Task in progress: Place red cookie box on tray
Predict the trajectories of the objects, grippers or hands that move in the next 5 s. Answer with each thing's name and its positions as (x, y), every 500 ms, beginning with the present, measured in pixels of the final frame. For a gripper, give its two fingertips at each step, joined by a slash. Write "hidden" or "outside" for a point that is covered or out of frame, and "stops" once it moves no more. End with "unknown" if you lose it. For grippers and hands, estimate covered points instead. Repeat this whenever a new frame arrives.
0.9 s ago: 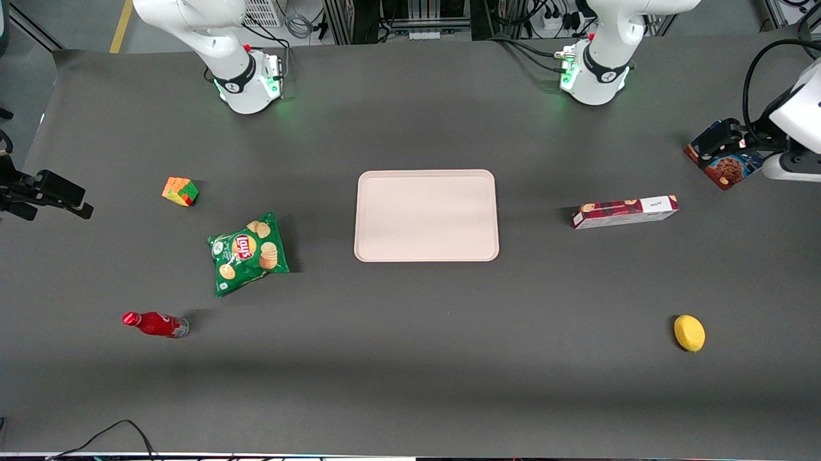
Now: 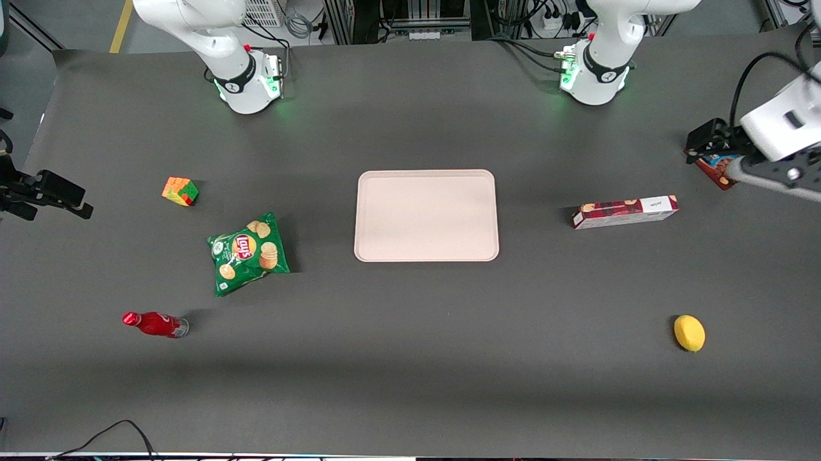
red cookie box: (626, 211) (626, 211) (626, 211) (626, 211) (626, 211) (627, 218) (629, 225) (617, 228) (542, 216) (482, 212) (472, 212)
gripper: (689, 160)/(744, 173) (658, 189)/(696, 213) (634, 190)/(657, 219) (624, 192)/(643, 221) (618, 200)/(633, 226) (624, 209)/(628, 218) (625, 210)/(630, 219) (630, 219)/(638, 228) (547, 205)/(558, 210) (474, 198)/(485, 199) (466, 203)/(476, 203)

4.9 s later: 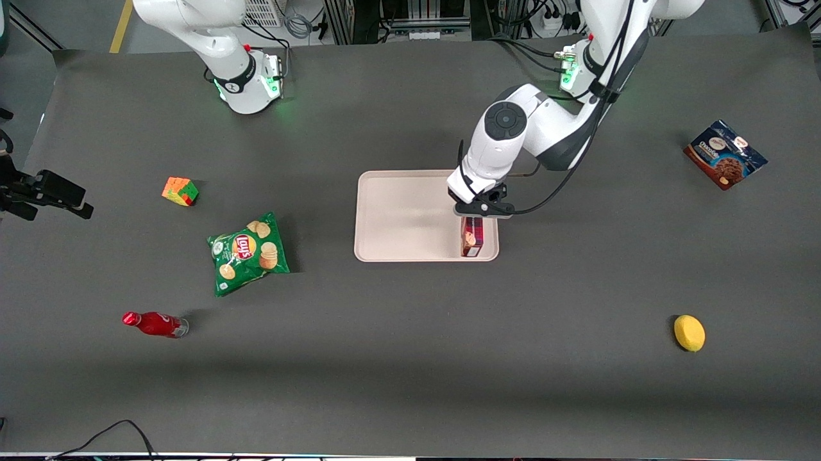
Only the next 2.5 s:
gripper: (466, 204)/(476, 205) (470, 203)/(479, 203) (473, 210)/(482, 210) (465, 213)/(493, 212) (479, 217)/(518, 215) (595, 229)/(644, 231)

